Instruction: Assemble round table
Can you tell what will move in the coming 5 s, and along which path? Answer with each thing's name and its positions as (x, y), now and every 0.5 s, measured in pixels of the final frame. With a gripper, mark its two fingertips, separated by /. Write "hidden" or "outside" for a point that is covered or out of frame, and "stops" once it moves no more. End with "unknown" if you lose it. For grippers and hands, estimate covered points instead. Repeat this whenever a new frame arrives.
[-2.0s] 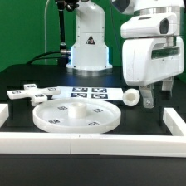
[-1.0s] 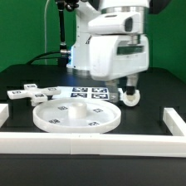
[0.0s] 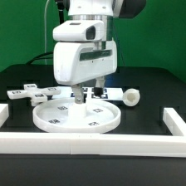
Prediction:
white round tabletop: (77, 115) (77, 115) (77, 115) (77, 115) (78, 115) (84, 116) (100, 120) (115, 123) (122, 123) stops
gripper: (80, 103)/(95, 96) (74, 104)/(89, 97) (73, 111)/(88, 104) (70, 116)/(84, 108) (73, 115)/(82, 109) (77, 116)/(86, 111) (98, 121)/(106, 115) (114, 122)/(121, 116) (118, 124)/(125, 117) (115, 114)/(126, 105) (105, 88)/(122, 84)

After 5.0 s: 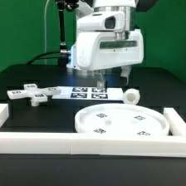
white cylindrical table leg: (131, 96) (131, 96) (131, 96) (131, 96) (131, 96) (131, 96) (131, 96) (130, 96) (130, 95) (130, 94) (130, 89)
gripper: (105, 88)/(122, 84) (109, 88)/(129, 84) (108, 88)/(135, 87) (113, 89)/(137, 90) (111, 90)/(135, 92) (117, 86)/(142, 87) (116, 89)/(140, 90) (119, 98)/(144, 98) (119, 100)/(143, 101) (124, 100)/(139, 101) (123, 80)/(140, 79)

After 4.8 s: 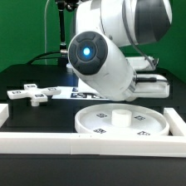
white cylindrical table leg: (129, 93) (131, 83) (132, 72) (133, 69) (125, 74) (124, 80) (127, 86) (126, 89) (123, 91) (120, 92) (119, 94)
gripper: (124, 94)/(139, 94) (123, 77)/(140, 75) (125, 76)/(142, 74) (124, 70)/(143, 67) (115, 71)/(136, 68) (112, 75)/(132, 73) (119, 81)/(140, 79) (114, 82)/(134, 81) (113, 85)/(134, 84) (110, 87)/(130, 85) (109, 89)/(129, 87)

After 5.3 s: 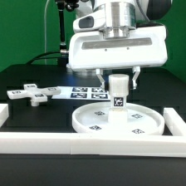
white round tabletop: (118, 121) (118, 122) (117, 122) (117, 122) (117, 122) (117, 122) (117, 122) (117, 122) (117, 122) (117, 122) (116, 124)
gripper: (109, 90)/(129, 89) (108, 91)/(128, 90) (104, 88)/(134, 87) (110, 71)/(144, 68) (112, 74)/(145, 72) (114, 76)/(146, 72) (116, 78)/(145, 74) (117, 79)/(142, 74) (123, 85)/(132, 80) (121, 91)/(124, 84) (120, 92)/(122, 87)

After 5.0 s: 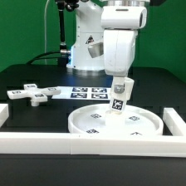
white round tabletop: (116, 124) (116, 124) (115, 124) (119, 124) (123, 124) (123, 124) (123, 124) (123, 124) (121, 123) (119, 123) (119, 123)
gripper: (120, 92)/(122, 87) (118, 92)/(123, 87) (112, 92)/(126, 88) (111, 92)/(130, 90) (112, 91)/(132, 90) (112, 91)/(128, 91) (116, 90)/(127, 90) (121, 89)/(125, 90) (129, 89)/(120, 92) (131, 89)/(114, 93) (127, 89)/(124, 93)

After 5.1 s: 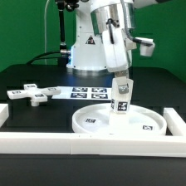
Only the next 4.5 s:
gripper: (126, 89)/(125, 93) (120, 90)/(136, 92) (113, 91)/(138, 91) (110, 92)/(141, 89) (110, 93)/(139, 89) (116, 95)/(135, 91) (120, 95)/(129, 90) (130, 96)/(125, 91) (130, 97)/(118, 91) (128, 97)/(116, 92)

